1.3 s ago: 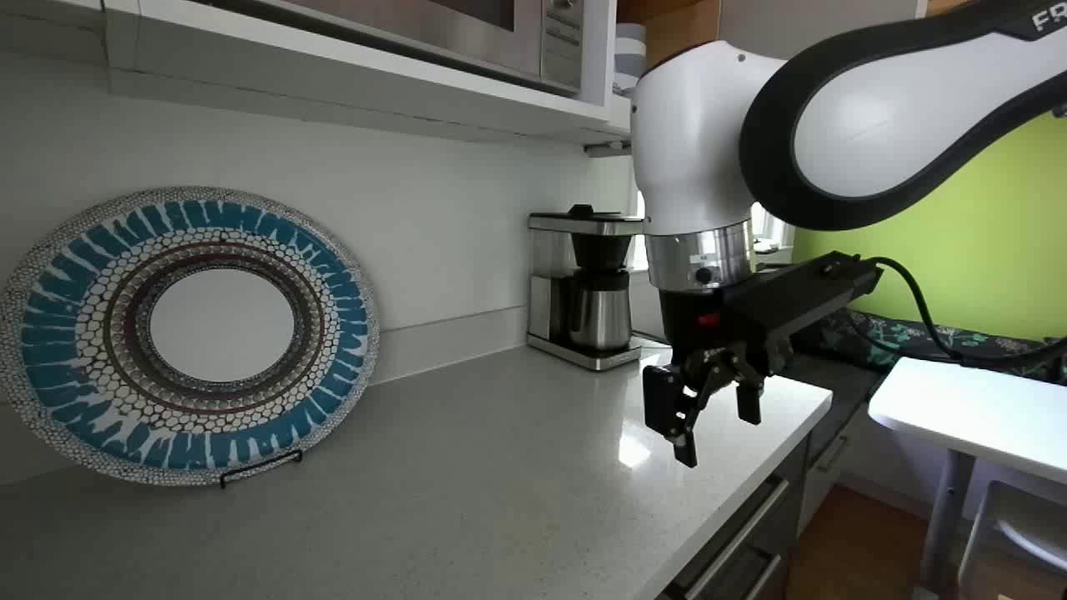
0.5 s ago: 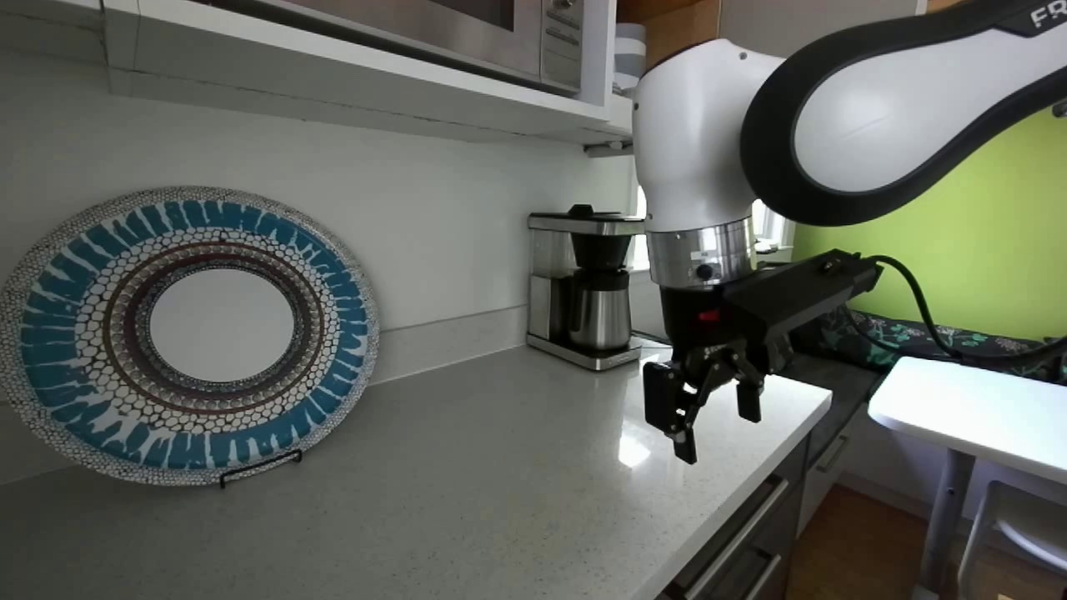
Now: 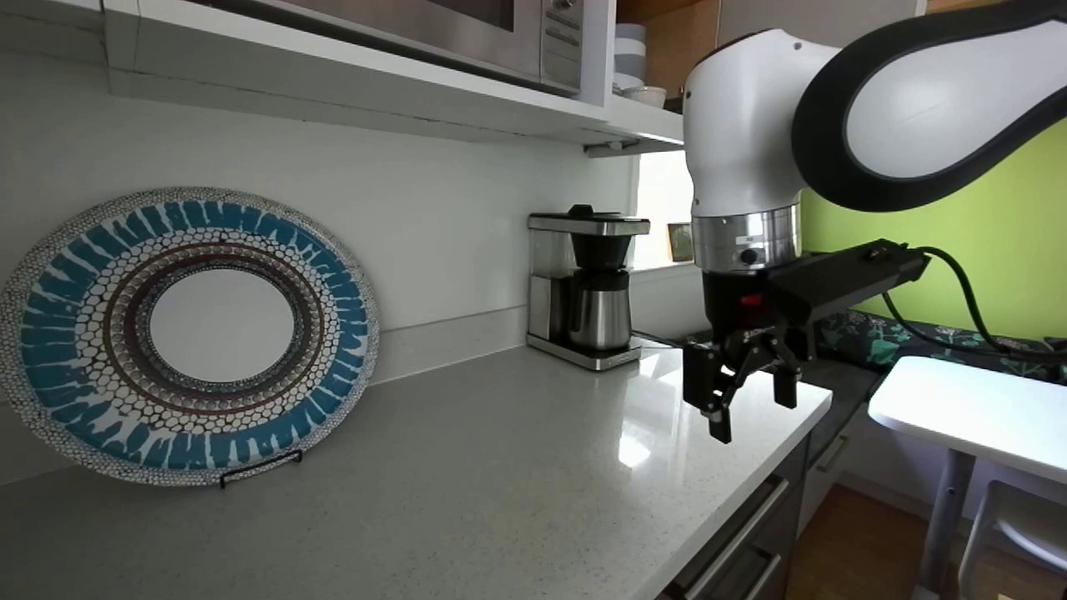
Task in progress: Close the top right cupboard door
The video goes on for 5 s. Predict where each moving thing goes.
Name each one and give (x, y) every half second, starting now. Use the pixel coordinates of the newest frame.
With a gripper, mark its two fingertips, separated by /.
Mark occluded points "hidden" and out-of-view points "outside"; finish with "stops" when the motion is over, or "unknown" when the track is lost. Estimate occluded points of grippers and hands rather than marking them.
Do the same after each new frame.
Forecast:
gripper: (782, 405)/(724, 438) (835, 404)/(777, 432) (862, 396)/(802, 420) (866, 376)/(802, 388) (859, 334)/(809, 338) (852, 327)/(816, 337) (846, 320)/(820, 334) (859, 323)/(852, 339) (874, 326)/(876, 343) (879, 319)/(884, 337) (910, 308)/(927, 324)

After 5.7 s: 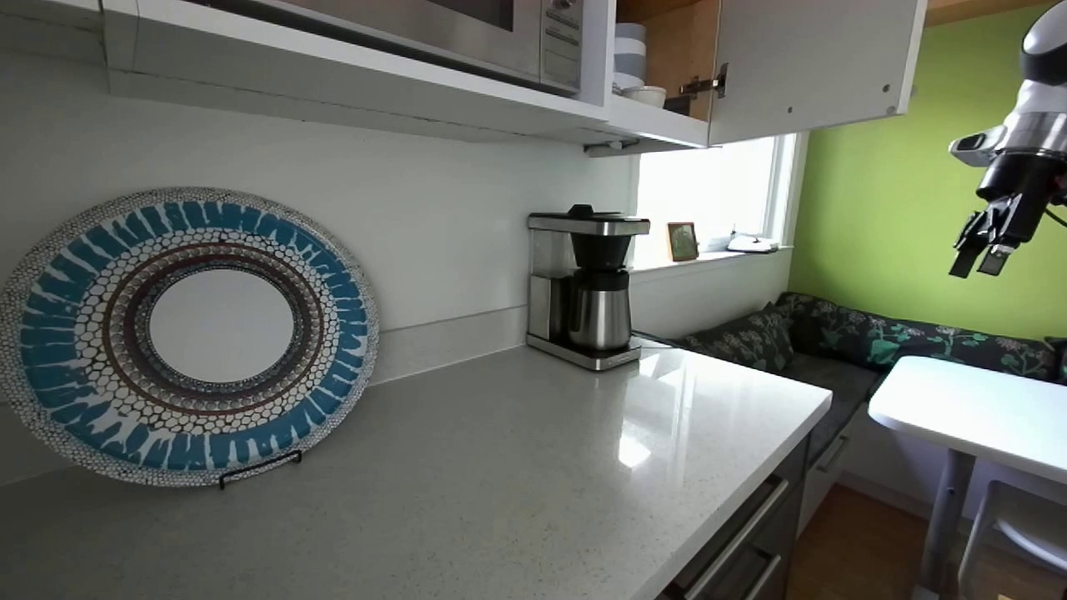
white cupboard door: (817, 63) (817, 63) (817, 63) (817, 63) (817, 63) (817, 63) (817, 63) (816, 63) (814, 63) (809, 63) (786, 63)
gripper: (959, 278)/(988, 275) (956, 274)/(985, 268) (994, 237)/(1029, 215) (982, 203)/(1010, 165) (953, 161)/(972, 111) (926, 135)/(941, 79) (900, 119)/(912, 60) (869, 114)/(874, 74) (861, 111)/(862, 96) (859, 110)/(859, 96) (838, 107)/(838, 93)

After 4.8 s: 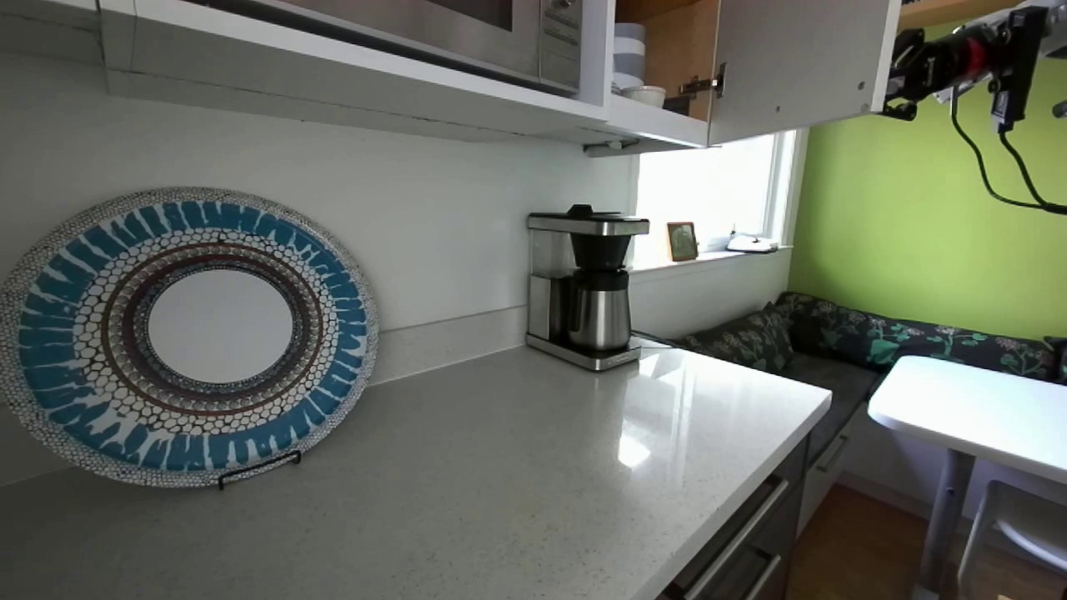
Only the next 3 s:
white cupboard door: (802, 63) (762, 62) (713, 64) (678, 65) (669, 65) stops
gripper: (849, 108)/(850, 94) (808, 105)/(808, 91) (788, 101)/(789, 86) (789, 101)/(789, 86) (783, 105)/(783, 69) (782, 90)/(776, 44) (786, 76)/(773, 45)

